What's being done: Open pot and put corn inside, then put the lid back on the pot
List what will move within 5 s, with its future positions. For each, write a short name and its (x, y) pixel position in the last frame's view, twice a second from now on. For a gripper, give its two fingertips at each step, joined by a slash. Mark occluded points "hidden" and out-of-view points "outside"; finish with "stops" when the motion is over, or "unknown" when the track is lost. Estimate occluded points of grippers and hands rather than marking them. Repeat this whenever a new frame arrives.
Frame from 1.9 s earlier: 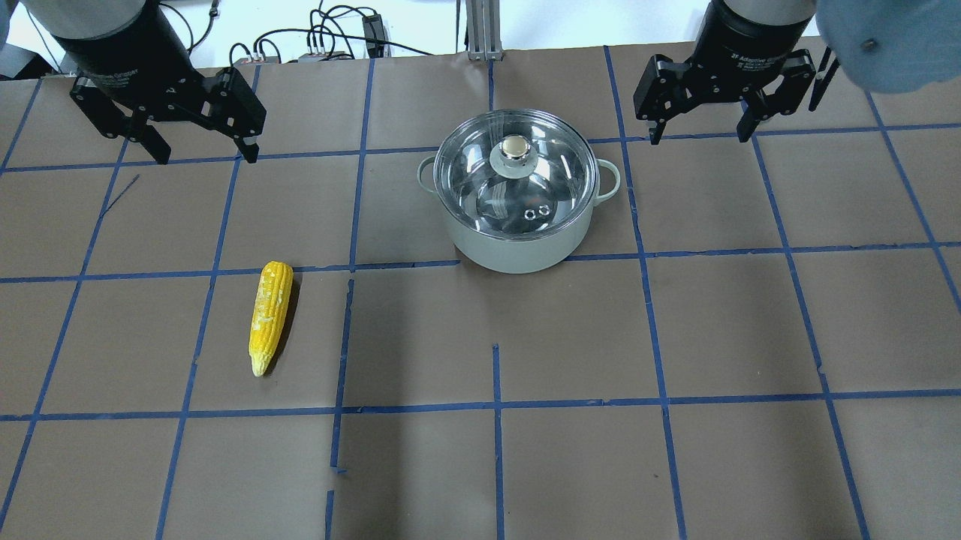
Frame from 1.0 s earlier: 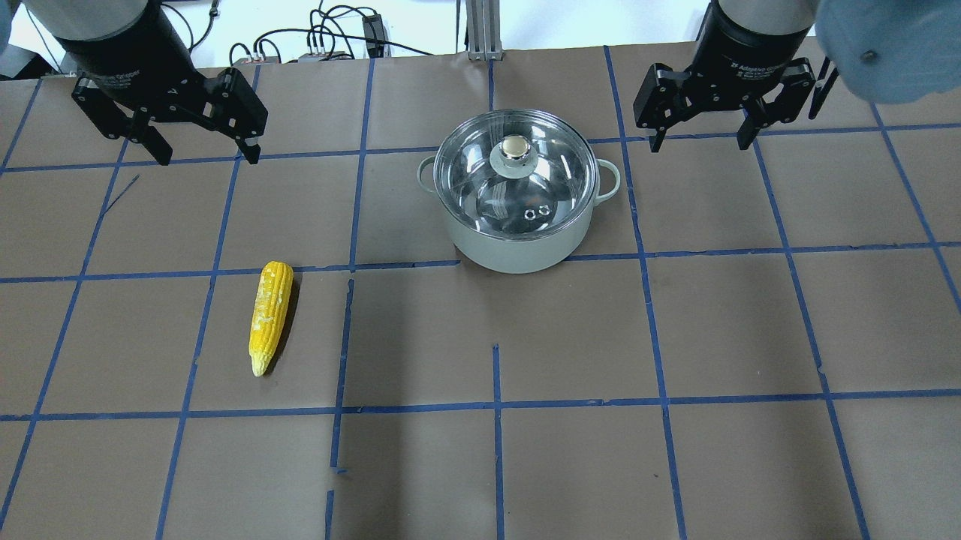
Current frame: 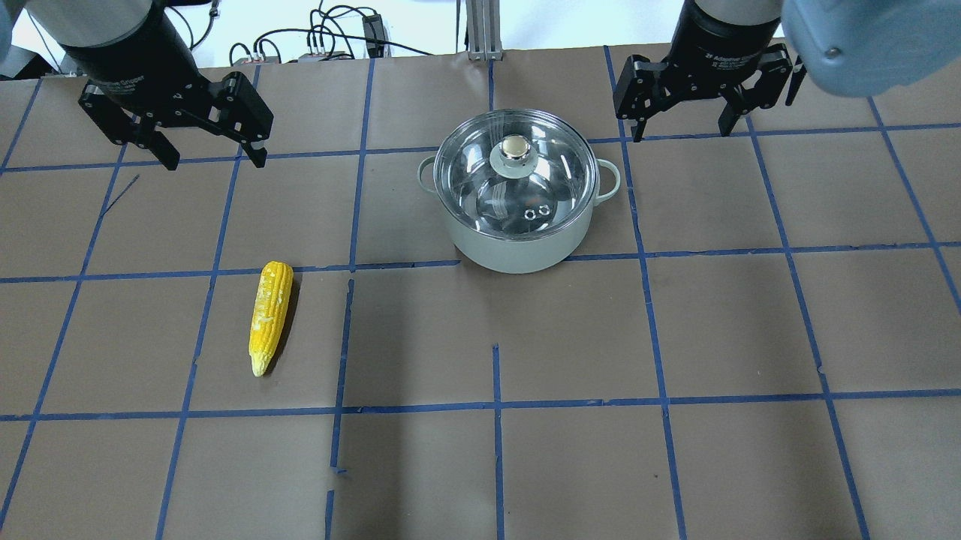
robot's right gripper: (635, 137)/(714, 132) (545, 125)/(615, 115) (505, 122)/(568, 114) (496, 130)/(554, 123) (495, 135)/(553, 129) (496, 137)/(552, 130) (495, 138)/(550, 131) (496, 142)/(548, 135) (501, 143)/(543, 138) (516, 143)/(527, 142) (519, 141)/(522, 141)

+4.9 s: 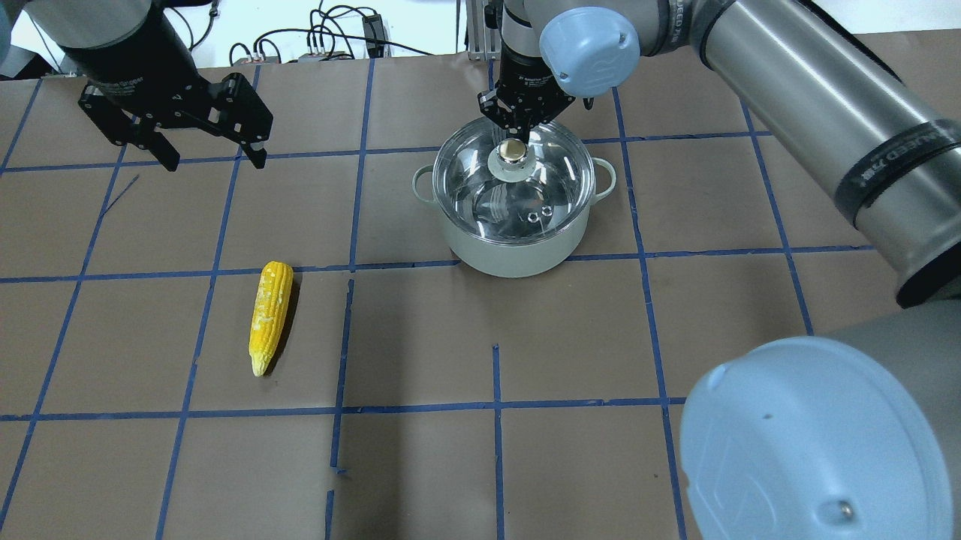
glass pot lid: (514, 179) (512, 179) (512, 179) (512, 178) (515, 178) (517, 172) (525, 151) (583, 106) (663, 82) (711, 104) (731, 148)
robot's left gripper: (179, 164)/(259, 161) (179, 164)/(259, 161) (179, 164)/(259, 162) (179, 164)/(259, 162) (179, 165)/(259, 162) (179, 164)/(259, 162) (179, 165)/(259, 162) (181, 173)/(261, 171) (191, 230)/(253, 234) (225, 279)/(279, 282) (245, 297)/(295, 300)
robot's right gripper: (520, 142)/(522, 141) (500, 142)/(538, 139) (486, 145)/(542, 140) (482, 150)/(538, 144) (490, 161)/(542, 155) (501, 158)/(533, 154) (506, 134)/(539, 129) (557, 81)/(593, 73) (643, 53)/(684, 46) (701, 65)/(747, 59) (709, 122)/(757, 115)

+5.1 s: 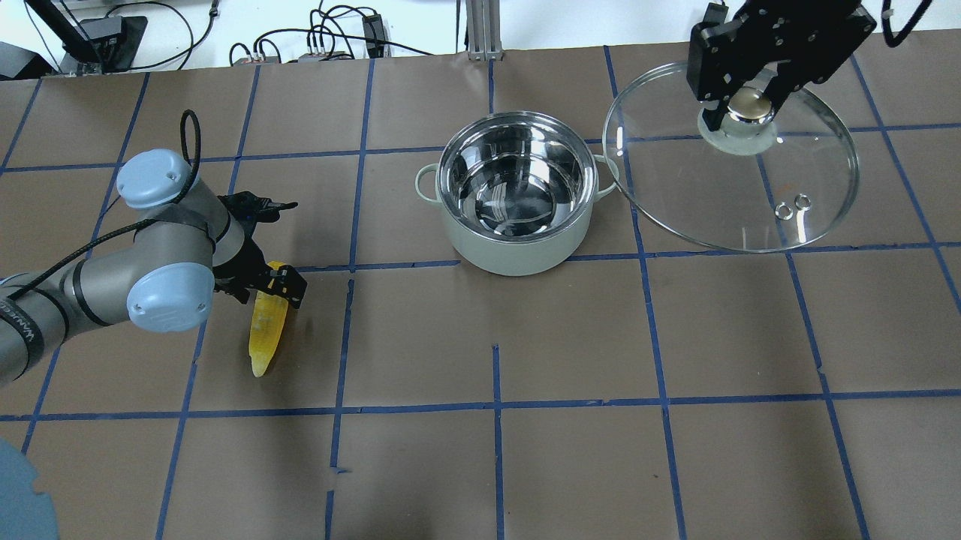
glass pot lid: (731, 156) (733, 173) (732, 186) (728, 199) (727, 210) (726, 210) (724, 206) (718, 201) (659, 181) (573, 177) (551, 171)
yellow corn cob: (270, 316) (267, 313) (292, 268) (371, 196) (476, 169) (495, 179) (506, 184) (515, 189) (500, 189) stops
robot's left gripper: (247, 298)/(296, 301) (259, 299)/(287, 301) (276, 254)/(291, 256) (367, 160)/(383, 162) (470, 136)/(487, 137) (485, 149)/(506, 150) (444, 136)/(501, 137) (330, 126)/(393, 125) (192, 174)/(266, 171) (188, 156)/(268, 157) (189, 162)/(269, 162)
robot's right gripper: (709, 129)/(756, 122) (710, 149)/(757, 143) (708, 163)/(755, 157) (706, 173)/(752, 167) (705, 185)/(751, 179) (706, 185)/(751, 179) (706, 184)/(751, 178) (698, 177)/(743, 172) (632, 157)/(672, 153) (554, 157)/(589, 153) (527, 150)/(560, 147)

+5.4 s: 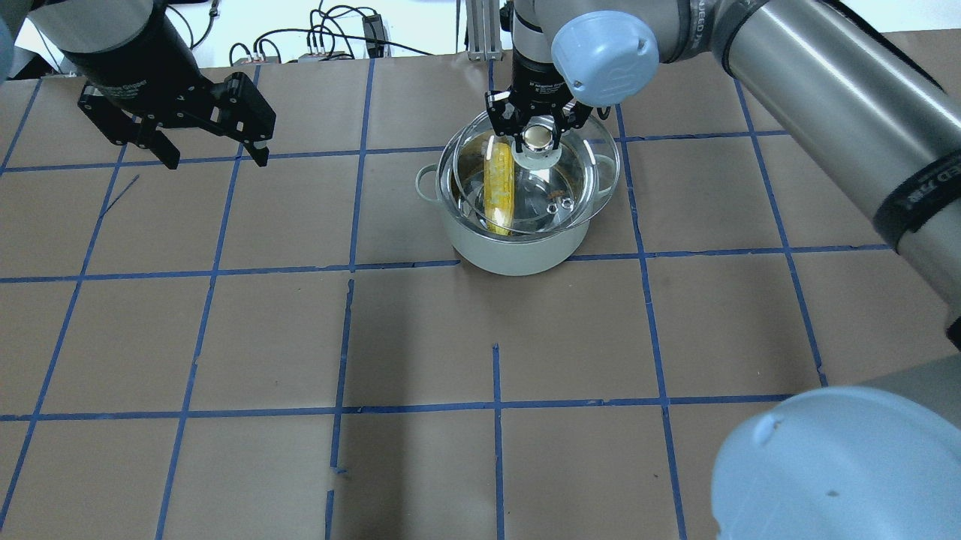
glass pot lid: (536, 166) (526, 162) (520, 166) (517, 170) stops
robot's left gripper: (180, 162)/(262, 159) (160, 160)/(245, 158) (177, 162)/(257, 163) stops
robot's right gripper: (520, 148)/(552, 146) (509, 140)/(541, 138) (500, 147)/(532, 144) (499, 152)/(531, 150) (500, 153)/(531, 151) (501, 157)/(533, 154) (501, 158)/(532, 156) (492, 135)/(549, 131) (547, 79)/(615, 78) (627, 78)/(703, 79) (666, 126)/(748, 129)

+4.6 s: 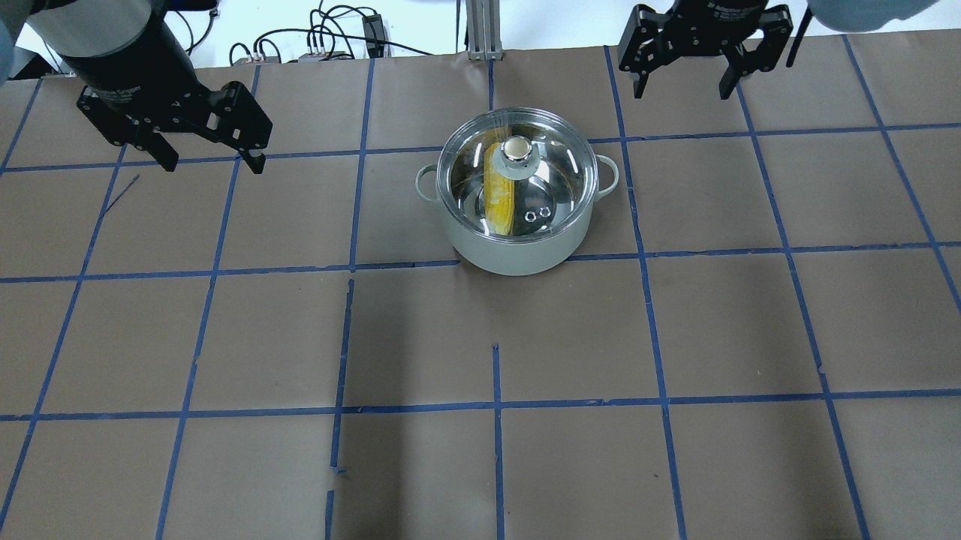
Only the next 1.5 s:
robot's right gripper: (639, 93)/(718, 95) (671, 135)/(754, 138) (673, 152)/(756, 155) (676, 148)/(760, 150)

